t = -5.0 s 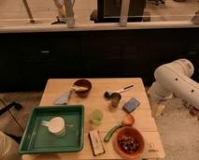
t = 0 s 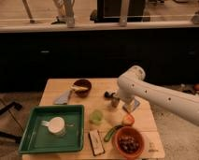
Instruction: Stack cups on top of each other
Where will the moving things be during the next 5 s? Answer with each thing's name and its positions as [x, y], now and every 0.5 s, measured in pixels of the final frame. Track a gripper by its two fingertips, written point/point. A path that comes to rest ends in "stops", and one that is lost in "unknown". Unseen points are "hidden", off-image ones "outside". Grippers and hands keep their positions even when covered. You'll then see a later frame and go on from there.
robot's right gripper: [129, 112]/[113, 97] [126, 109]/[110, 95] [124, 107]/[108, 95] [122, 106]/[106, 94] [118, 104]/[106, 95] [116, 105]/[105, 98] [112, 102]/[108, 99] [117, 104]/[103, 95] [119, 103]/[101, 93] [122, 102]/[103, 94] [123, 102]/[104, 96]

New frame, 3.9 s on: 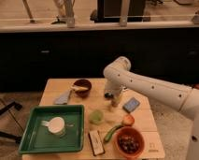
dark translucent cup: [115, 100] [115, 100] [115, 100] [115, 100] [115, 100] [115, 100] [115, 100] [114, 100] [113, 101] [112, 101] [110, 101]
robot's right gripper: [119, 104]/[102, 93] [121, 102]/[102, 93] [123, 102]/[104, 96] [122, 100]/[103, 96] [123, 100]/[105, 96] [121, 101]/[108, 98] [115, 99]/[113, 99] [114, 99]/[113, 98] [114, 98]/[113, 98] [113, 97]/[112, 97] [112, 98]/[110, 97]

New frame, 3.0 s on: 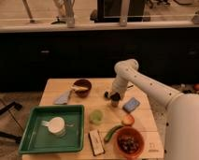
dark translucent cup: [115, 100] [114, 100] [113, 101] [112, 101] [110, 101] [109, 102] [108, 102] [106, 102] [103, 102] [100, 102] [97, 102]
robot's right gripper: [115, 99]/[113, 99] [114, 99]/[113, 98] [114, 98]/[113, 98] [113, 97]/[112, 97] [112, 98]/[110, 97] [110, 99]/[108, 99] [107, 101]/[106, 101] [104, 102]/[103, 102] [101, 101]/[100, 101] [100, 101]/[99, 101] [97, 101]/[96, 101]

